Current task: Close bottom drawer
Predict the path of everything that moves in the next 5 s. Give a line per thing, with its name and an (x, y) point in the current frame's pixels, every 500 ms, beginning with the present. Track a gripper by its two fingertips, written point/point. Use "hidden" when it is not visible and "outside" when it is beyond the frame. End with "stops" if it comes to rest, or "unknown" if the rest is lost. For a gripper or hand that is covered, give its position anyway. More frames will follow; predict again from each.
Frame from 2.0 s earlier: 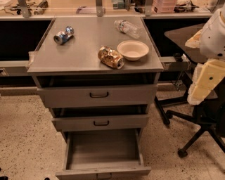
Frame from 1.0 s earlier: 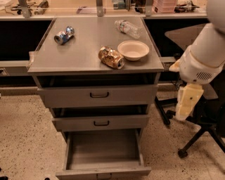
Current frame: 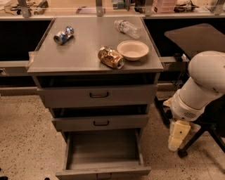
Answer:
robot gripper with yellow fingers: (163, 103)/(172, 149) (151, 112)/(160, 158) (133, 124)/(140, 166) (127, 127)/(132, 167) (127, 127)/(131, 166) (130, 131)/(133, 168) (128, 137)/(131, 174) (127, 146)/(130, 171) (126, 154)/(128, 169) (125, 161)/(126, 170) (124, 168)/(124, 172)

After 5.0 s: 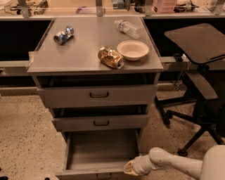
gray drawer with black handle: (103, 155) (103, 155) (103, 155) (103, 155) (103, 155) (103, 155) (103, 155) (103, 151) (103, 147) stops
robot gripper with yellow fingers: (124, 168)/(124, 172) (124, 170)/(124, 173) (123, 172)/(123, 175) (122, 175)/(123, 177) (122, 179)/(122, 179) (121, 178)/(122, 179) (121, 176)/(122, 179) (121, 171)/(122, 179) (121, 165)/(122, 179) (117, 171)/(118, 178) (115, 171)/(116, 173)

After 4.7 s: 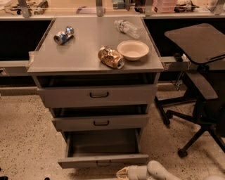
gray drawer with black handle: (103, 147) (103, 147) (103, 147) (103, 146) (103, 143) (103, 141) (103, 141) (103, 140) (102, 139) stops
robot gripper with yellow fingers: (116, 174)/(117, 176) (115, 169)/(115, 172) (115, 165)/(115, 168) (115, 163)/(115, 165) (114, 158)/(114, 160) (114, 154)/(114, 156) (114, 154)/(114, 156) (114, 152)/(114, 154) (112, 150)/(112, 153) (112, 150)/(112, 152) (110, 149)/(109, 151)

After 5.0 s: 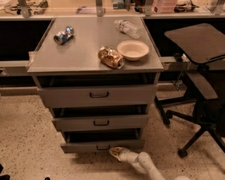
robot gripper with yellow fingers: (110, 149)/(109, 151) (109, 149)/(109, 151) (110, 148)/(110, 150) (110, 148)/(110, 150) (110, 148)/(110, 149) (110, 147)/(110, 149) (110, 147)/(110, 149) (110, 147)/(110, 148) stops

